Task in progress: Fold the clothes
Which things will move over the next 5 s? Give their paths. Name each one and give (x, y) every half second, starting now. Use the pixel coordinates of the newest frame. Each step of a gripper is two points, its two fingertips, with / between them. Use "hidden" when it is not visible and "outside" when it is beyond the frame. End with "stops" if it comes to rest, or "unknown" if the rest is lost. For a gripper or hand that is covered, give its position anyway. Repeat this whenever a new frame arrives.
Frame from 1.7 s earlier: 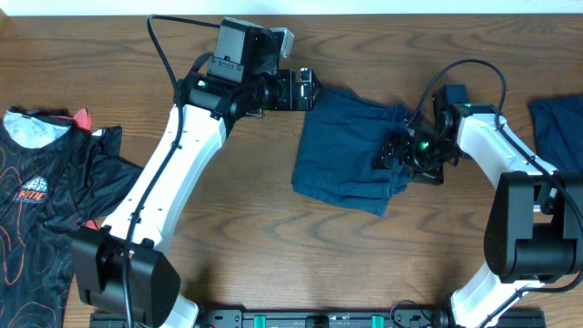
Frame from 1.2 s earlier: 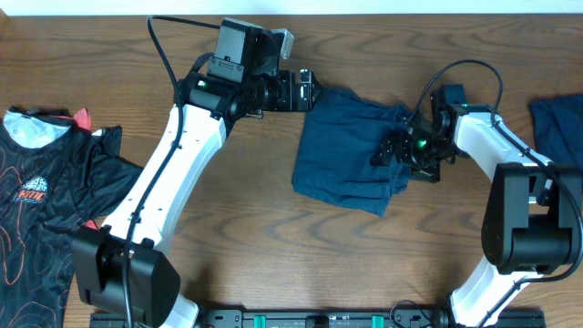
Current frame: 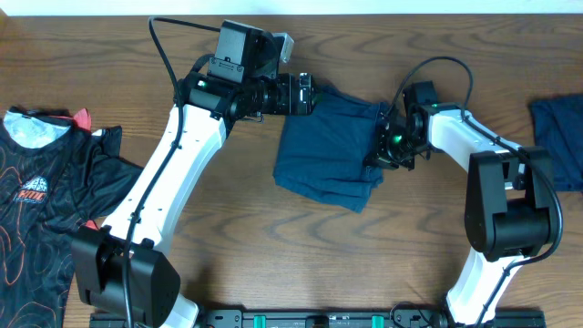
folded navy garment: (330, 148) (377, 93) (435, 51) (509, 54) (558, 77) (566, 108) (565, 111) (563, 115) stops
robot's left gripper: (280, 86)/(319, 89) (280, 86)/(319, 90) (279, 92)/(317, 96) (285, 103)/(322, 106) (302, 106)/(338, 112) (303, 103)/(339, 110) (310, 107)/(347, 115) (310, 107)/(347, 115) (313, 108)/(349, 116) stops
robot's right gripper: (368, 162)/(368, 162) (388, 93)/(388, 93) (460, 43)/(460, 43) (554, 46)/(554, 46) outside outside outside outside outside (564, 53)/(564, 53) (560, 117)/(560, 117)

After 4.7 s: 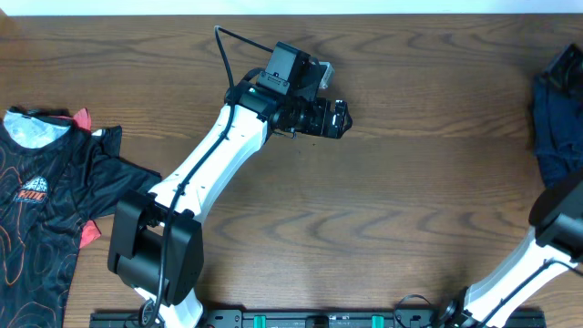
robot's right gripper: (546, 80)/(546, 80) (571, 121)/(571, 121) outside outside outside outside outside outside outside outside outside

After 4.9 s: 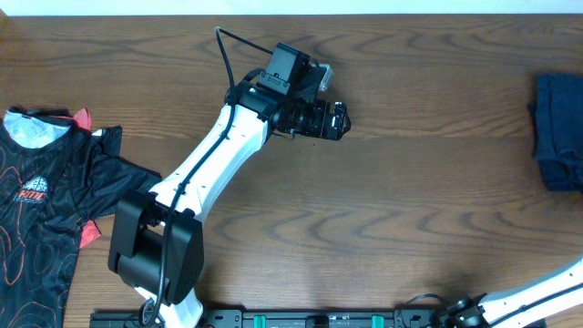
robot's left gripper: (314, 114)/(350, 122) (314, 114)/(350, 122) (313, 115)/(350, 123) (313, 116)/(349, 123) (312, 114)/(348, 122) (274, 88)/(317, 104) (220, 112)/(273, 132) (250, 116)/(296, 130) (276, 121)/(315, 131) (280, 123)/(319, 133) (281, 123)/(319, 134)
robot's right gripper: outside outside outside outside outside outside (564, 72)/outside (529, 81)/(570, 109) (566, 83)/outside outside outside

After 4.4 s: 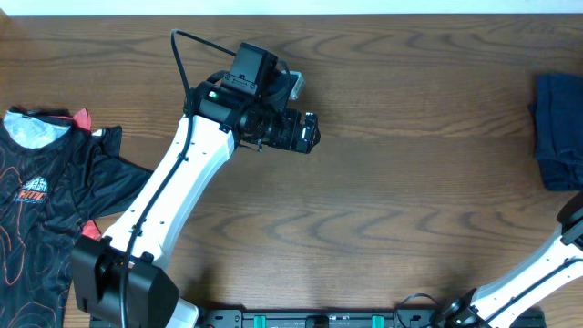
robot's left gripper: (279, 123)/(318, 133) (281, 123)/(319, 134) (281, 122)/(320, 133) (283, 118)/(321, 129) (283, 117)/(322, 128) (249, 112)/(295, 132) (152, 181)/(213, 219) (134, 204)/(196, 238) (134, 204)/(196, 238) (128, 205)/(191, 235) (4, 226)/(94, 219)

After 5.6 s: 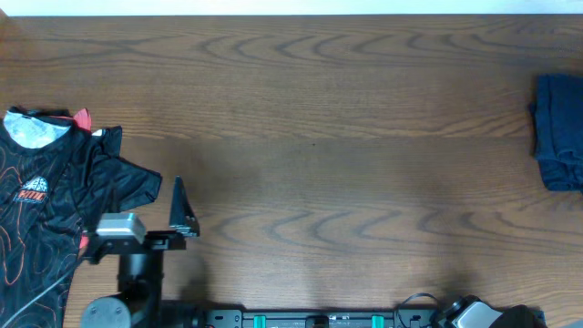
robot's left gripper: (105, 177)/(168, 177) (147, 181)/(197, 181) stops
robot's right gripper: outside outside outside outside outside outside/(515, 8) (383, 92)/(429, 105) (415, 167)/(452, 178) (420, 182)/(469, 181) (428, 182)/(478, 180) (429, 185)/(478, 184)

